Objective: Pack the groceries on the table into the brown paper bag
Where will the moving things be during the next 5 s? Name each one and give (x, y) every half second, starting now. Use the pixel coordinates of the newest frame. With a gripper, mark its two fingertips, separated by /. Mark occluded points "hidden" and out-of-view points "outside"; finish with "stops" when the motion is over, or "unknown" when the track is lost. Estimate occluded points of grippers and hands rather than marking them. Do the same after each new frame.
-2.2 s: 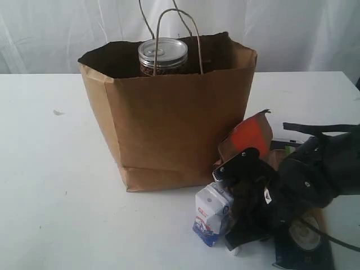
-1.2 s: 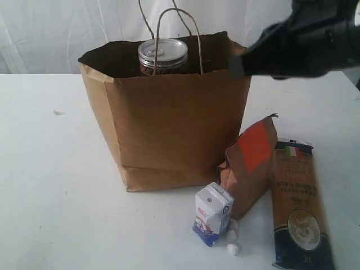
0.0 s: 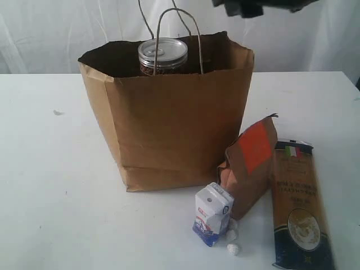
blue and white milk carton: (213, 214) (213, 214) (213, 214) (213, 214) (213, 214) (213, 214) (212, 214) (173, 217) (133, 219) (103, 221) (84, 222)
robot's right gripper: (228, 7)/outside (294, 13)/(333, 5) (288, 137)/(289, 137) (265, 203)/(265, 203) (227, 220)/(251, 204) (205, 217)/(234, 197) (197, 214)/(220, 198) (159, 216)/(182, 198) (118, 220)/(143, 199) (74, 227)/(98, 203) (63, 226)/(86, 202)

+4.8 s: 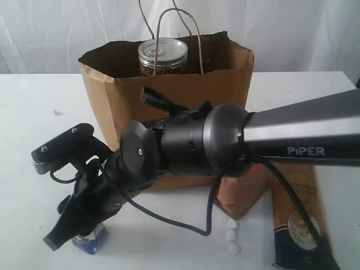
robot's right gripper: (65, 225)/(89, 202) (63, 233)/(91, 204) (50, 219)/(85, 183) (101, 216)/(134, 183) (223, 239)/(247, 230) (222, 247)/(247, 242) (217, 249)/(241, 246) (220, 254)/(237, 251) (212, 248)/(220, 246) (188, 170)/(196, 168) (242, 39)/(250, 38)

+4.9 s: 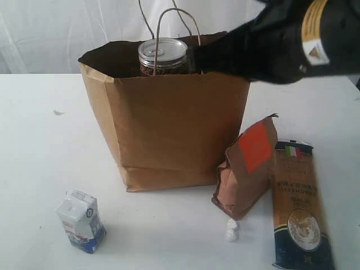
robot's right gripper: (231, 58)/(238, 57) (226, 50)/(232, 48) (211, 53)/(247, 42) (232, 8)/(263, 1) (258, 134)/(286, 126) (239, 204)/(263, 200) (226, 236)/(250, 231) (215, 250)/(236, 247) (217, 238)/(238, 237) (213, 238)/(233, 236) (221, 238)/(229, 237)

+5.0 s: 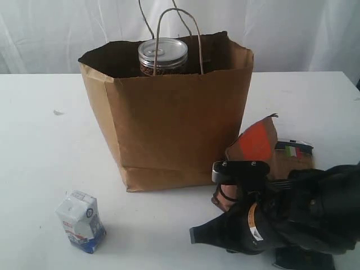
robot's right gripper: (221, 238)/(229, 237) (202, 225)/(209, 224) (202, 152)/(209, 151) (244, 29)/(252, 28) (224, 40)/(231, 39) (215, 11)/(246, 6) (240, 10)/(275, 3) (269, 25)/(305, 22) (281, 92)/(315, 88) (261, 148)/(291, 139) (252, 225)/(280, 217)

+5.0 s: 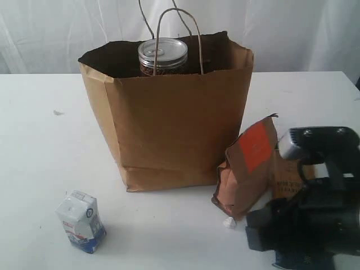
robot's right gripper: (252, 225)/(280, 217) (210, 228)/(233, 223) (211, 226)/(233, 220) (218, 233)/(241, 226) (228, 234)/(250, 226) (225, 226)/(246, 217) (228, 228)/(250, 220) (228, 228)/(249, 220) (228, 234)/(244, 227) (231, 215)/(239, 211) (235, 88)/(243, 85)

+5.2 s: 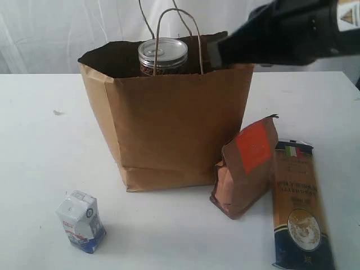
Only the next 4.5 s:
blue and white milk carton: (81, 222) (81, 222) (81, 222) (81, 222) hidden (81, 222) (80, 223) (69, 213) (74, 166) (172, 79)
robot's right gripper: (236, 43)/(243, 41) (213, 33)/(232, 28) outside (127, 119)/(171, 85) (55, 251)/(93, 205) (52, 229)/(91, 181) (65, 240)/(94, 199) (61, 225)/(83, 197) (59, 179)/(90, 150) (159, 67)/(197, 42)

